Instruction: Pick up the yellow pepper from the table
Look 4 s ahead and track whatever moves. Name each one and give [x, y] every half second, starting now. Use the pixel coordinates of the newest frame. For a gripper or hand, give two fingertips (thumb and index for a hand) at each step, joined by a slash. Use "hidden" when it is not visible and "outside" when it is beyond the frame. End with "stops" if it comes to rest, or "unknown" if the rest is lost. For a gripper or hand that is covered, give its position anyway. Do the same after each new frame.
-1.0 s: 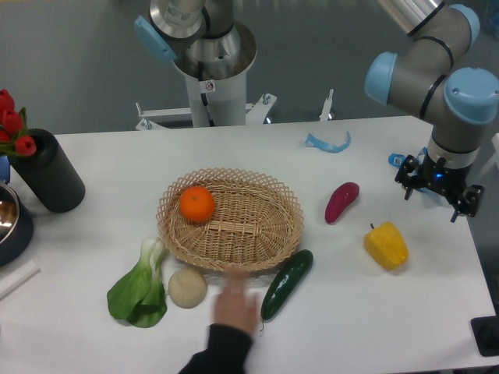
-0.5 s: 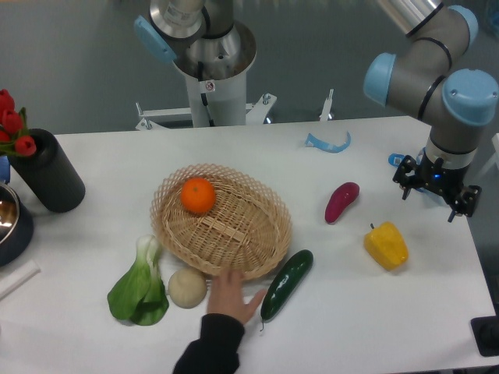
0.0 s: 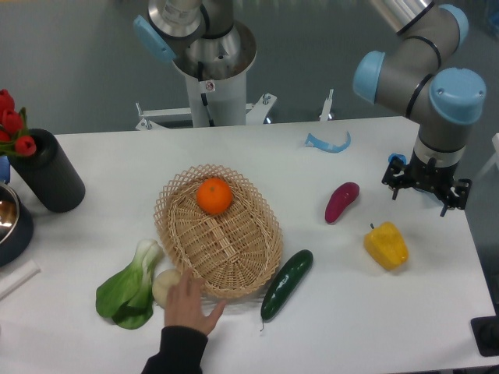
yellow pepper: [386, 245] [386, 245] [386, 245] [386, 245] [386, 245] [386, 246] [399, 248] [424, 246] [439, 228]
orange: [214, 196] [219, 192] stops
green bok choy: [129, 288] [135, 268] [138, 256] stops
human hand: [224, 302]/[200, 279] [195, 313]/[184, 300] [179, 319]/[175, 312] outside outside outside outside outside outside
gripper: [441, 211]/[397, 197] [435, 216]/[389, 207] [439, 238]/[396, 246] [428, 252]/[389, 265] [413, 254]/[374, 266] [399, 259]/[382, 264] [411, 262]/[398, 266] [440, 265]/[427, 268] [445, 242]/[432, 240]

